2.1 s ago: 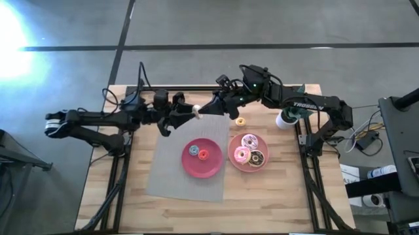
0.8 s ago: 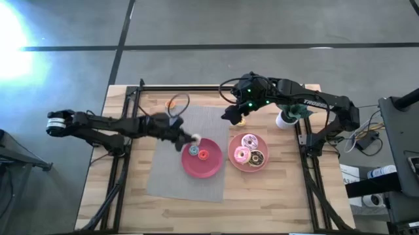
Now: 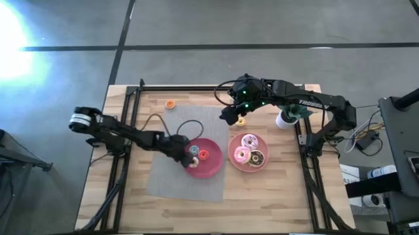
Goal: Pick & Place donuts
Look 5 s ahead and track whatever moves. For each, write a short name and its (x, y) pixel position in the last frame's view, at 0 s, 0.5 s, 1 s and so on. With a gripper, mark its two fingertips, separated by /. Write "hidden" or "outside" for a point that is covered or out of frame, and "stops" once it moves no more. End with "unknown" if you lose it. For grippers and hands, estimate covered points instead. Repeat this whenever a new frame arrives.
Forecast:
small orange donut: (170, 104) (170, 104) (170, 104) hidden hidden hidden hidden hidden hidden (190, 125) (196, 126)
robot's left gripper: (194, 161)/(195, 162) (188, 156)/(191, 160) (173, 130)/(178, 133) (160, 105)/(165, 106) (168, 102)/(173, 103) (170, 102)/(174, 105) (172, 104)/(176, 107) (171, 103)/(171, 103) (183, 104)/(183, 104) (184, 120)/(184, 120) (196, 122)/(196, 122)
robot's right gripper: (221, 118)/(228, 113) (221, 118)/(228, 113) (222, 118)/(228, 113) (222, 118)/(228, 113) (223, 119)/(229, 114) (223, 118)/(229, 113) (223, 118)/(229, 113) (223, 118)/(229, 113) (215, 121)/(216, 112) (207, 124)/(205, 111) (208, 129)/(206, 116)

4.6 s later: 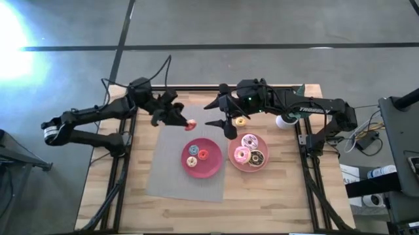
small orange donut: (190, 125) (197, 126) (205, 127) (209, 127) (217, 135) (212, 151) (206, 163) hidden (209, 163) stops
robot's left gripper: (186, 122)/(186, 122) (198, 123)/(198, 123) (203, 127)/(203, 127) (205, 125)/(204, 126) (204, 123)/(204, 125) (187, 125)/(189, 129) (177, 133)/(179, 137) (174, 133)/(177, 138) (174, 133)/(176, 138) (174, 133)/(176, 137) (173, 129)/(176, 134)
robot's right gripper: (207, 124)/(205, 110) (209, 130)/(207, 117) (211, 132)/(209, 121) (211, 129)/(210, 126) (220, 134)/(220, 133) (217, 156)/(217, 156) (207, 167)/(208, 165) (208, 164)/(211, 159) (231, 131)/(235, 126) (240, 120)/(244, 115) (240, 121)/(243, 117)

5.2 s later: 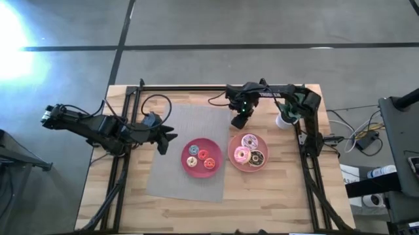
small yellow donut: hidden (218, 140) (210, 150) (211, 152) hidden hidden hidden hidden (213, 154) stops
robot's left gripper: (173, 129)/(176, 133) (173, 128)/(176, 132) (173, 129)/(176, 134) (172, 133)/(175, 138) (190, 147)/(191, 150) (202, 154)/(202, 155) (209, 154)/(209, 154) (210, 153)/(210, 153) (199, 157)/(199, 157) (188, 156)/(188, 156) (182, 152)/(182, 152)
robot's right gripper: (242, 124)/(244, 121) (224, 133)/(224, 133) (212, 151)/(212, 151) (212, 153)/(214, 147) (213, 152)/(215, 146) (212, 152)/(215, 146) (212, 153)/(215, 147) (213, 154)/(215, 148) (218, 139)/(219, 132) (243, 128)/(246, 121) (254, 143)/(254, 137)

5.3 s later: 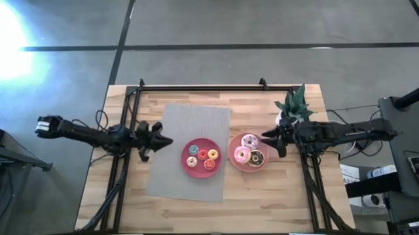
robot's left gripper: (171, 141)/(171, 141) (167, 137)/(167, 137) (164, 136)/(164, 136) (155, 121)/(155, 121) stops
robot's right gripper: (260, 140)/(261, 135) (265, 142)/(266, 139) (277, 129)/(276, 125) (290, 122)/(286, 119) (276, 132)/(274, 128) (266, 136)/(265, 133) (266, 126)/(266, 123) (265, 127)/(265, 124) (264, 130)/(265, 124) (265, 144)/(264, 136) (264, 143)/(263, 136)

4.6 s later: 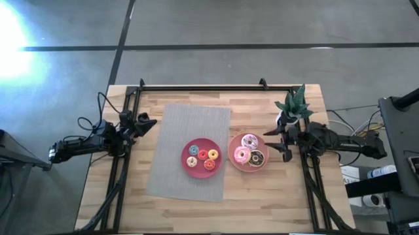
robot's left gripper: (156, 122)/(156, 122) (158, 123)/(158, 123) (158, 123)/(158, 123) (159, 128)/(159, 128) (159, 129)/(159, 129) (164, 143)/(164, 143) stops

